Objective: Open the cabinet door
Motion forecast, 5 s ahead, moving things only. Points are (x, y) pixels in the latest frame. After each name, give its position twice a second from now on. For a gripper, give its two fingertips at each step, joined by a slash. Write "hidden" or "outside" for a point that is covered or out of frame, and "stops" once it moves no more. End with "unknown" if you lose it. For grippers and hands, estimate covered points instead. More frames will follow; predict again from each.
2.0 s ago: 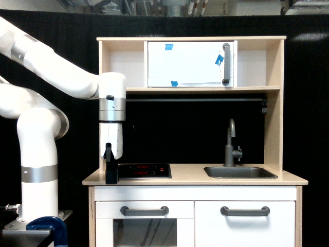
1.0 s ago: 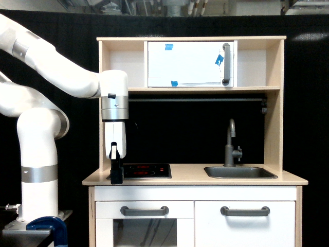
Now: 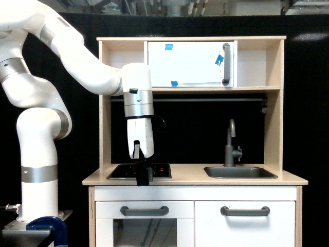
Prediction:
gripper: (148, 176)/(142, 183) (171, 172)/(167, 180) (191, 173)/(195, 183) (211, 172)/(220, 185) (226, 174)/(233, 190) (235, 174)/(245, 191) (238, 172)/(248, 191) (237, 173)/(247, 194) (236, 173)/(246, 195) (237, 173)/(245, 195) (238, 176)/(245, 199)

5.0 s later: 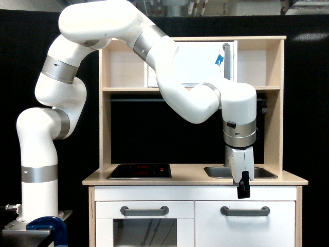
gripper: (238, 176)/(245, 199) (237, 187)/(244, 210) (238, 194)/(245, 216) (239, 196)/(246, 219) (239, 198)/(246, 220) (236, 201)/(243, 223) (235, 203)/(242, 225) (237, 214)/(239, 220) (238, 217)/(238, 217) (239, 218)/(239, 218) (241, 218)/(241, 218)

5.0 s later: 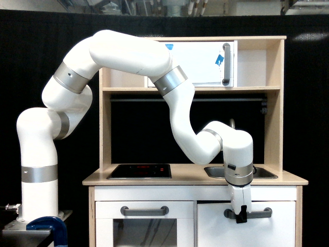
white cabinet door with gray handle: (247, 225) (249, 225) (251, 226) (253, 226) (255, 226) (257, 226) (258, 226) (258, 226) (258, 227) (258, 227) (254, 226)
wooden toy kitchen: (194, 147) (195, 147) (196, 147) (196, 147) (197, 147) stops
gripper: (241, 218)/(241, 218) (245, 218)/(245, 218) (250, 219)/(250, 219) (254, 219)/(254, 219) (257, 219)/(257, 219) (257, 220)/(257, 220) (257, 221)/(257, 221) (257, 222)/(257, 222) (256, 222)/(256, 222) (256, 222)/(256, 222) (247, 213)/(264, 226)

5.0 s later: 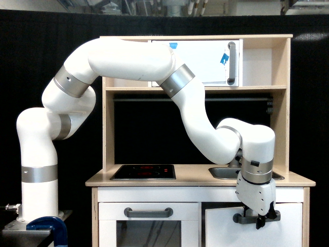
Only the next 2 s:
gripper: (247, 213)/(264, 226) (243, 210)/(266, 227) (241, 207)/(265, 224) (236, 199)/(259, 216) (221, 185)/(244, 202)

